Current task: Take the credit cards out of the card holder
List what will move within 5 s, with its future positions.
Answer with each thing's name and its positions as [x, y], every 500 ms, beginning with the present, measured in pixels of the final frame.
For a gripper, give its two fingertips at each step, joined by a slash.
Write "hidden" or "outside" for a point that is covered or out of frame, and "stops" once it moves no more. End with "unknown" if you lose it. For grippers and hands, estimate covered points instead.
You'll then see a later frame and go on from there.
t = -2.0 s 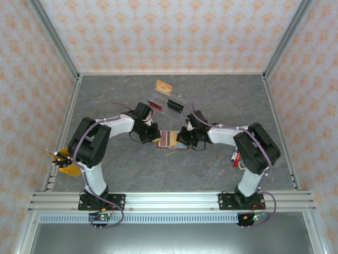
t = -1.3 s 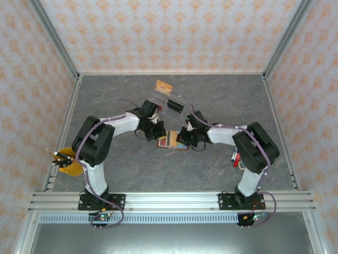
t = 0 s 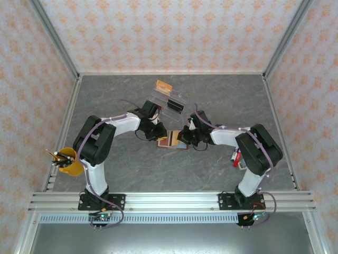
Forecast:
orange credit card: [175, 138] [181, 123] [174, 98] [162, 83] [161, 83] [164, 86] stops
robot's left gripper: [164, 138]/[166, 137] [152, 127]/[162, 123] [117, 122]/[136, 116] [113, 123]/[132, 118] [113, 126]/[133, 120] [115, 127]/[134, 122] [116, 128]/[135, 123] [117, 128]/[135, 123] [119, 127]/[137, 121] [125, 130]/[142, 123] [129, 131]/[145, 122]
robot's right gripper: [178, 139]/[178, 139] [186, 132]/[187, 132] [178, 96]/[178, 96] [164, 82]/[164, 82] [166, 85]/[166, 85] [167, 86]/[167, 86] [168, 88]/[169, 86] [167, 85]/[170, 83] [174, 93]/[181, 92] [169, 132]/[179, 132] [168, 138]/[176, 138]

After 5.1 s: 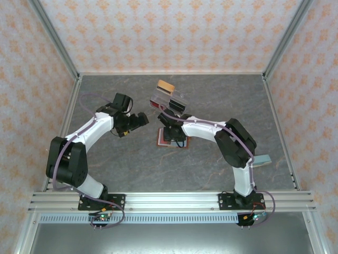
red credit card: [165, 137] [165, 137] [165, 137] [165, 137] [165, 137] [166, 137] [166, 137] [168, 137] [171, 137] [176, 137] [181, 138]
robot's left gripper: [130, 132]/[145, 124] [144, 135]/[154, 129] [158, 136]/[162, 134] [160, 137]/[164, 135] [160, 138]/[164, 136] [161, 138]/[164, 136] [162, 138]/[165, 136] [166, 136]/[168, 135] [168, 134]/[170, 133] [176, 138]/[181, 136] [174, 133]/[178, 131]
robot's right gripper: [168, 137]/[176, 137] [170, 137]/[175, 137] [172, 137]/[175, 137] [172, 137]/[175, 137] [172, 137]/[175, 137] [172, 137]/[174, 137] [172, 137]/[174, 137] [173, 137]/[174, 137] [176, 134]/[181, 135] [187, 129]/[193, 131] [187, 129]/[193, 131]

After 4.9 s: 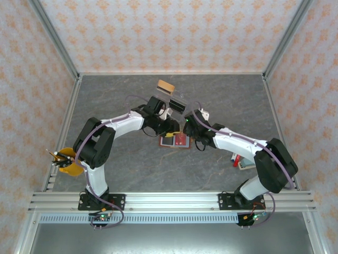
red credit card: [181, 138] [181, 138] [181, 138] [180, 138] [180, 137] [180, 136] [179, 136] [175, 136] stops
robot's left gripper: [175, 134]/[180, 132] [172, 137]/[175, 136] [173, 137]/[176, 136] [173, 137]/[176, 136] [174, 137]/[176, 136] [175, 136]/[176, 136] [174, 135]/[174, 135] [169, 134]/[170, 134] stops
robot's right gripper: [188, 127]/[194, 130] [182, 133]/[185, 134] [182, 135]/[185, 136] [182, 135]/[184, 135] [181, 134]/[183, 135] [182, 134]/[183, 135] [181, 134]/[183, 134] [182, 134]/[183, 134] [181, 134]/[182, 135] [178, 135]/[180, 135] [177, 135]/[180, 136]

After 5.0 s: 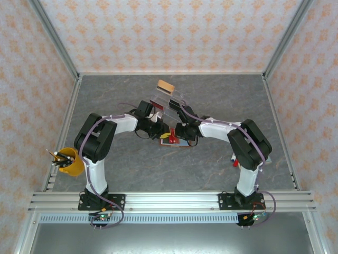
red credit card: [174, 135] [173, 135] [160, 123] [155, 111] [154, 110] [154, 110] [155, 107] [157, 104] stops
robot's left gripper: [169, 135]/[171, 134] [169, 134]/[170, 134] [156, 122]/[156, 122] [151, 109]/[151, 109] [149, 108]/[149, 108] [129, 119]/[141, 111] [114, 122]/[132, 115] [112, 124]/[130, 117] stops
robot's right gripper: [177, 135]/[180, 136] [177, 135]/[180, 136] [171, 122]/[179, 126] [157, 107]/[162, 114] [156, 106]/[157, 108] [160, 107]/[160, 107] [152, 105]/[152, 105] [156, 103]/[156, 103] [157, 100]/[157, 99] stops

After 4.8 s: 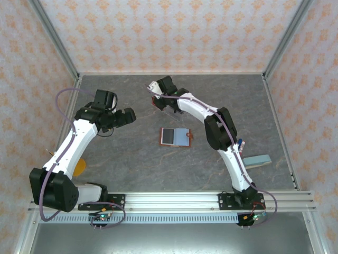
robot's left gripper: [114, 125]/[132, 118] [114, 125]/[132, 118] [117, 126]/[135, 119] [125, 127]/[141, 120] [139, 132]/[152, 127] [154, 138]/[161, 135] [161, 136]/[162, 135] [161, 137]/[161, 137] stops
robot's right gripper: [157, 101]/[158, 100] [157, 101]/[160, 98] [166, 108]/[174, 107] [166, 132]/[173, 134] [168, 133]/[175, 135] [167, 133]/[174, 135] [168, 133]/[173, 135] [168, 133]/[172, 135] [166, 134]/[170, 135] stops

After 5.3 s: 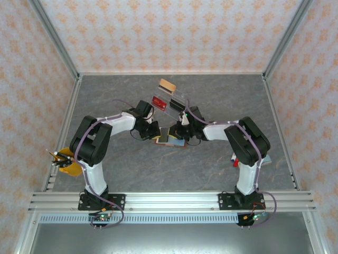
black credit card: [164, 135] [165, 136] [167, 136] [166, 136] [166, 136] [169, 135] [173, 130] [173, 113] [173, 101] [174, 103] [176, 105]
robot's left gripper: [159, 137]/[159, 136] [158, 137]/[159, 136] [158, 137]/[160, 135] [160, 136]/[161, 135] [161, 135]/[161, 135] [161, 135]/[161, 135] [153, 133]/[161, 129] [129, 125]/[147, 120] [121, 124]/[140, 120] stops
robot's right gripper: [168, 134]/[169, 134] [170, 135]/[170, 135] [172, 135]/[172, 135] [171, 135]/[171, 135] [169, 135]/[170, 136] [171, 134]/[171, 134] [180, 128]/[180, 128] [183, 102]/[183, 102] [173, 100]/[173, 100] [174, 100]/[174, 100] [178, 102]/[178, 102]

